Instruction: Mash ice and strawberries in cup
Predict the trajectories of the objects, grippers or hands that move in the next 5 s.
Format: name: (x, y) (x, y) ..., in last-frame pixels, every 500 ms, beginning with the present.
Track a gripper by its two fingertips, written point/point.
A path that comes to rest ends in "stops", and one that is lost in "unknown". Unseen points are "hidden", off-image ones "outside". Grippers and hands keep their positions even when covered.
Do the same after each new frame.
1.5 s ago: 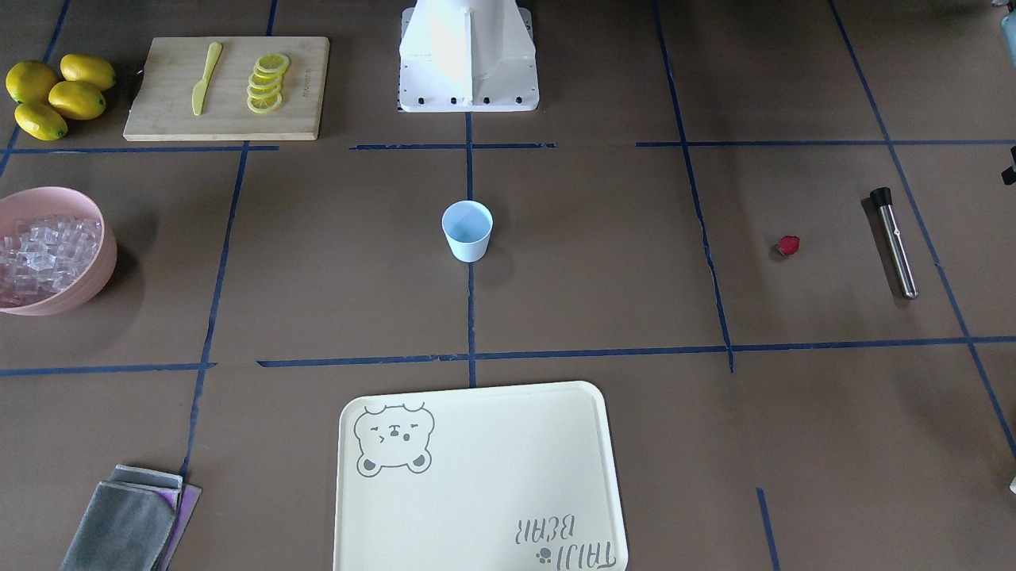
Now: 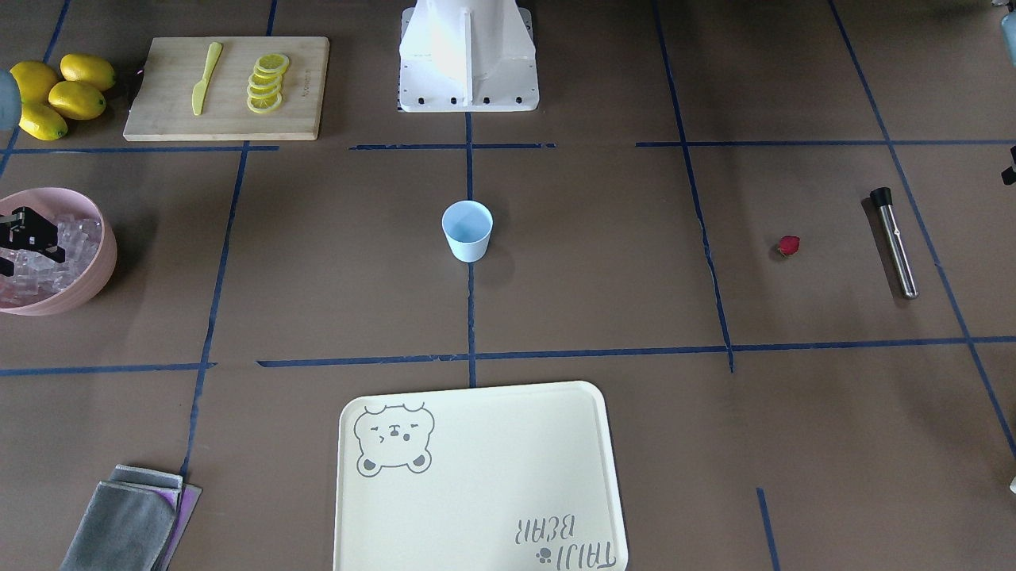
clear ice cube: (32, 270) (32, 270) (32, 270) (49, 271) (133, 276) (241, 266) (397, 221) (431, 213) (466, 205) (467, 223) (467, 238)
robot's right gripper: (62, 258)/(14, 270) (64, 258)/(21, 269) (55, 263)/(37, 268) (39, 270)/(20, 274) (72, 283)/(52, 288) (260, 274)/(240, 277) (422, 218)/(404, 218) (475, 197)/(458, 195) (477, 213)/(460, 211) (478, 220)/(457, 218) (493, 221)/(435, 216)

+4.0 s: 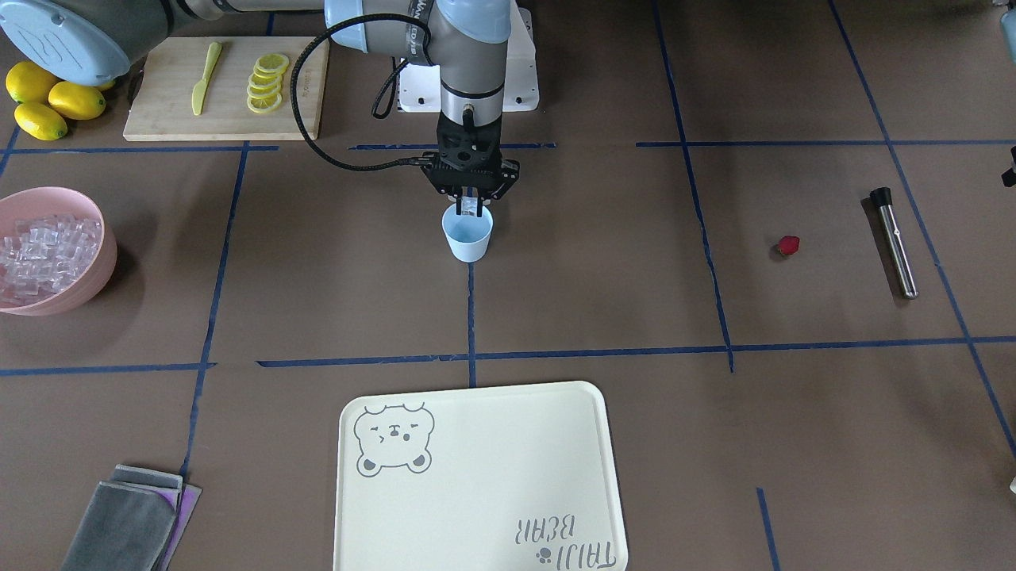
clear ice cube: (468, 205) (467, 225) (467, 238) stops
clear ice cube: (43, 235) (43, 235) (43, 235) (43, 235) (43, 235) (43, 235) (43, 235) (43, 235) (43, 235) (79, 236) (178, 241)
robot's right gripper: (477, 214)/(461, 212) (479, 220)/(456, 218) (489, 223)/(430, 218) (337, 245)/(270, 247) (128, 222)/(54, 231) (60, 206)/outside (51, 222)/outside (63, 227)/(16, 236) (63, 230)/(32, 236) (54, 230)/(38, 233) (76, 234)/(58, 237)

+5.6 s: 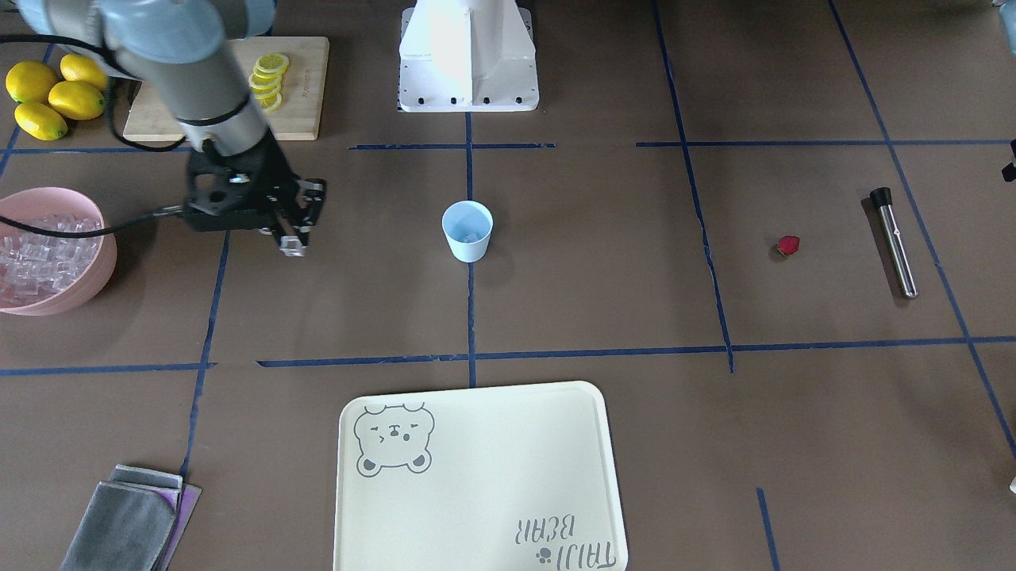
clear ice cube: (292, 246) (359, 232) (426, 218) (461, 217) (463, 230) stops
robot's right gripper: (299, 242)/(282, 243) (441, 221)/(424, 221) (465, 211)/(450, 210) (475, 209)/(447, 208) (474, 217)/(416, 213) (319, 247)/(252, 250) (147, 231)/(74, 241) (65, 224)/outside (53, 244)/outside (57, 247)/(7, 251) (50, 248)/(19, 250)

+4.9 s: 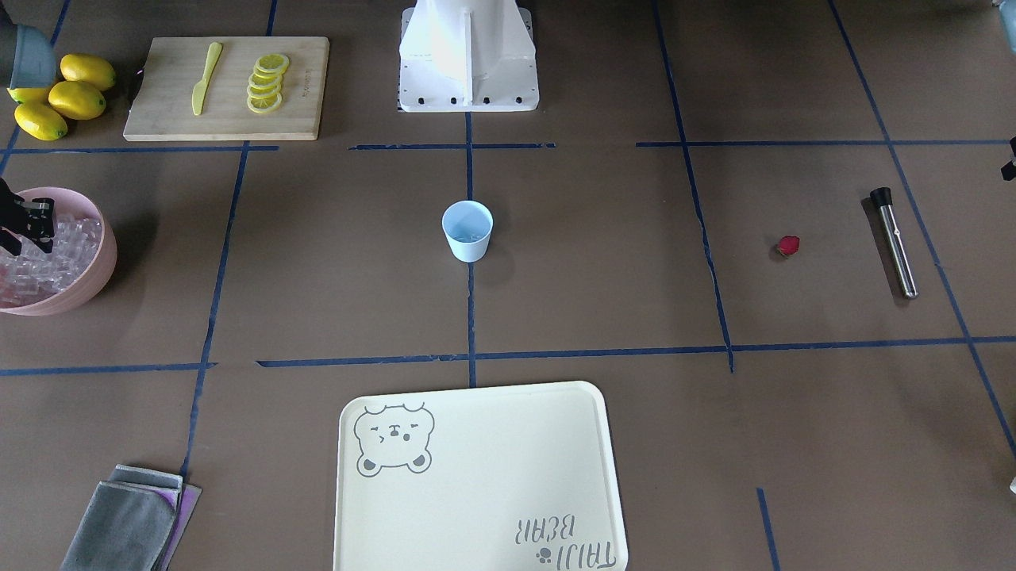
clear ice cube: (32, 252) (65, 255) (99, 258) (165, 252) (348, 215) (439, 206) (453, 220) (467, 233) stops
robot's right gripper: (53, 247)/(14, 250) (45, 246)/(25, 248) (44, 244)/(23, 246) (192, 251)/(173, 252) (389, 202)/(370, 202) (467, 198)/(449, 197) (478, 199)/(451, 196) (494, 200)/(434, 195) (376, 270)/(306, 268) (53, 317)/outside outside

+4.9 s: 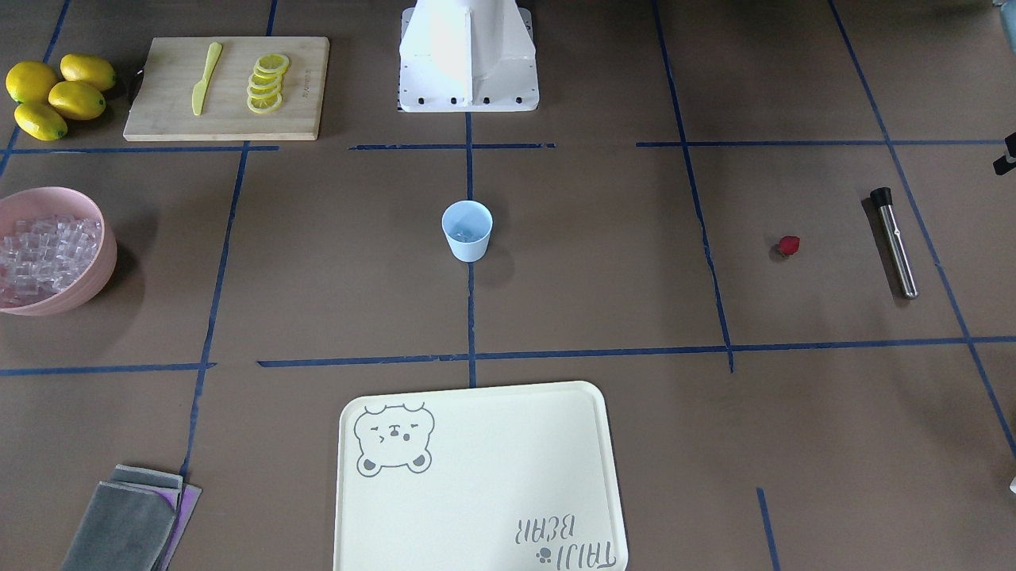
red strawberry: (787, 246) (787, 246) (787, 246) (787, 246) (787, 246) (787, 246) (787, 246) (787, 245) (786, 242) (784, 239) (706, 216)
robot's left gripper: outside/(998, 170) outside/(1001, 174) outside/(1012, 201) (997, 229)/(933, 214) (895, 240)/(838, 230) (833, 253)/(782, 247) (822, 257)/(773, 251) (817, 256)/(768, 249) (801, 255)/(777, 252) (791, 250)/(774, 247) (764, 219)/(744, 217)

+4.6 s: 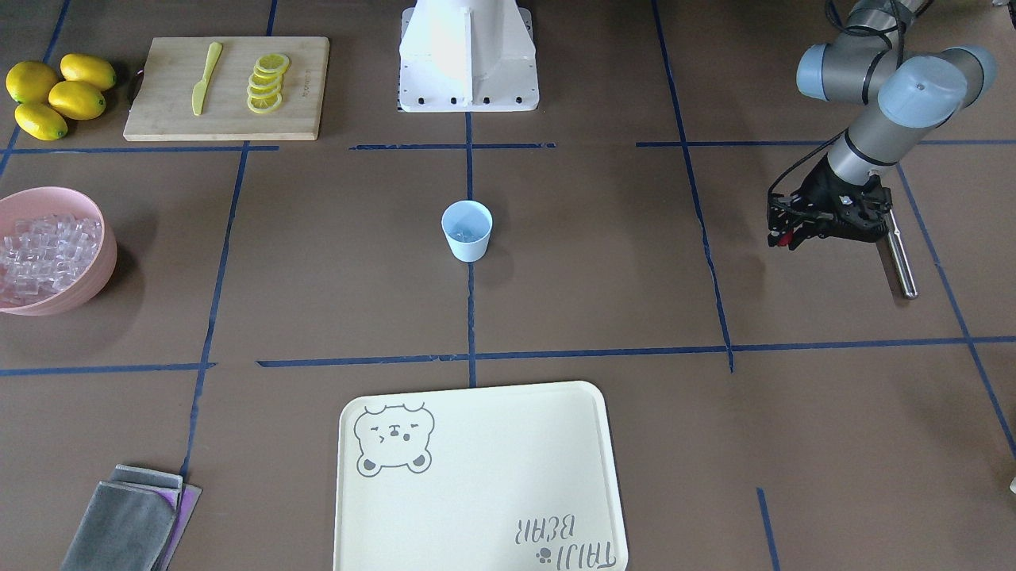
red strawberry: (784, 238) (687, 211) (590, 184) (510, 169) (490, 196) (469, 222) stops
robot's left gripper: (788, 247)/(771, 244) (751, 210)/(730, 207) (630, 166)/(607, 166) (505, 178)/(483, 180) (472, 198)/(452, 200) (480, 196)/(444, 200) (508, 189)/(449, 192) (682, 216)/(617, 210) (941, 223)/(868, 210) outside/(983, 180) outside/(990, 210)

